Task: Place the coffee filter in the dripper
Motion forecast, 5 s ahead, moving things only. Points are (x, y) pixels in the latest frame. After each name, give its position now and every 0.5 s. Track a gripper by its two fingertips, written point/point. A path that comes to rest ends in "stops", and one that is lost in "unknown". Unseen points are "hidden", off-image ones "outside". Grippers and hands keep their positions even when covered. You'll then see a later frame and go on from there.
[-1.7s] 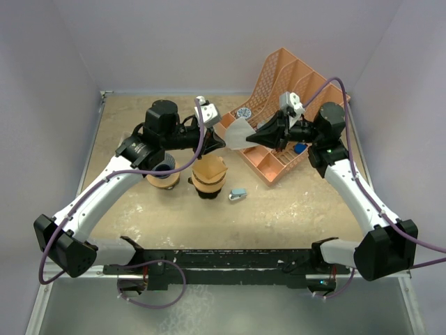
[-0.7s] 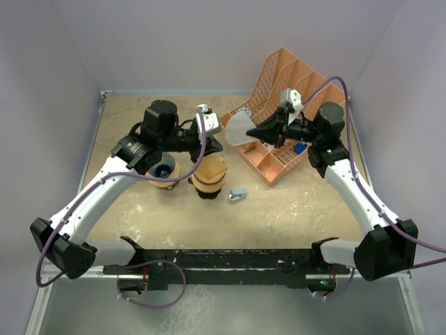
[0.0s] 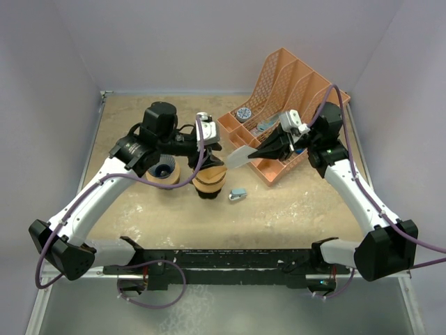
white paper coffee filter: (241, 156) (241, 158) (241, 158) (241, 158) (240, 154) (238, 146) (217, 111) (209, 100) (211, 98) stops
robot's left gripper: (222, 149)/(224, 162) (225, 152)/(226, 167) (225, 151)/(226, 166) (227, 147)/(228, 162) (234, 150)/(235, 157) (234, 147)/(234, 148) (212, 105)/(213, 106) (209, 102)/(210, 102) stops
robot's right gripper: (248, 155)/(248, 154) (248, 156)/(248, 156) (247, 157)/(247, 156) (247, 157)/(247, 157) (247, 158)/(246, 157) (244, 142)/(245, 131) (231, 109)/(243, 86) (208, 117)/(219, 94) (210, 111)/(222, 93) (212, 108)/(224, 93) (220, 100)/(231, 89)

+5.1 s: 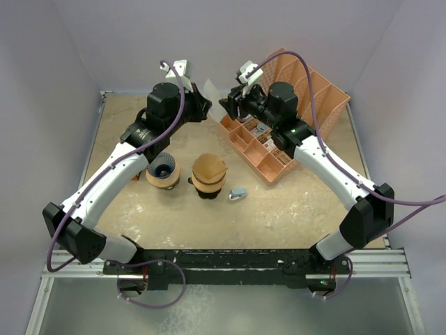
white paper coffee filter: (214, 100) (212, 98) (211, 97) (211, 97) (211, 99) (210, 100) (208, 102) (214, 100) (207, 109) (187, 132) (169, 155)
robot's left gripper: (210, 102)/(211, 102) (207, 101)/(208, 101) (195, 98)/(202, 98) (190, 99)/(203, 98) (191, 101)/(208, 100) (194, 102)/(211, 102) (188, 101)/(201, 99) (189, 102)/(206, 102) (164, 115)/(187, 129) (105, 114)/(134, 117) (93, 119)/(121, 116)
robot's right gripper: (220, 100)/(231, 89) (222, 95)/(223, 94) (218, 96)/(218, 96) (215, 97)/(215, 96) (215, 99)/(215, 99) (213, 101)/(214, 101) (214, 101)/(214, 101) (218, 97)/(218, 97) (216, 106)/(216, 106) (185, 136)/(185, 136) (166, 160)/(166, 159)

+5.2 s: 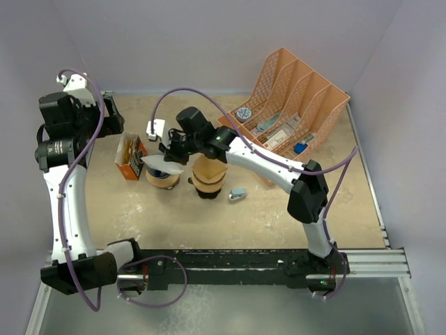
robot's left gripper: (95, 122)/(123, 119) (103, 133)/(130, 131) (117, 149)/(141, 151) (133, 153)/(153, 166) (139, 159)/(146, 183) (152, 160)/(151, 185) (162, 162)/(157, 185) (161, 171)/(155, 193) (163, 173)/(158, 194) (164, 173)/(160, 193) (165, 177)/(162, 197)
robot's right gripper: (165, 159)/(165, 158) (162, 162)/(164, 155) (164, 160)/(166, 151) (164, 163)/(166, 155) (167, 161)/(168, 153) (167, 163)/(168, 156) (167, 163)/(168, 156) (165, 161)/(167, 152) (166, 161)/(170, 149) stops

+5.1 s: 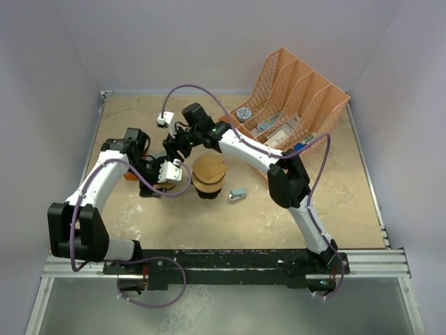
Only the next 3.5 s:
robot's left gripper: (165, 177)/(162, 197) (164, 175)/(160, 197) (161, 169)/(158, 192) (159, 157)/(159, 182) (130, 109)/(154, 123) (109, 111)/(137, 110) (106, 112)/(135, 110) (107, 119)/(136, 118)
robot's right gripper: (167, 163)/(171, 151) (165, 163)/(170, 150) (166, 160)/(170, 147) (173, 139)/(178, 125) (243, 92)/(256, 78) (289, 95)/(316, 84) (305, 95)/(337, 87) (310, 97)/(343, 89)

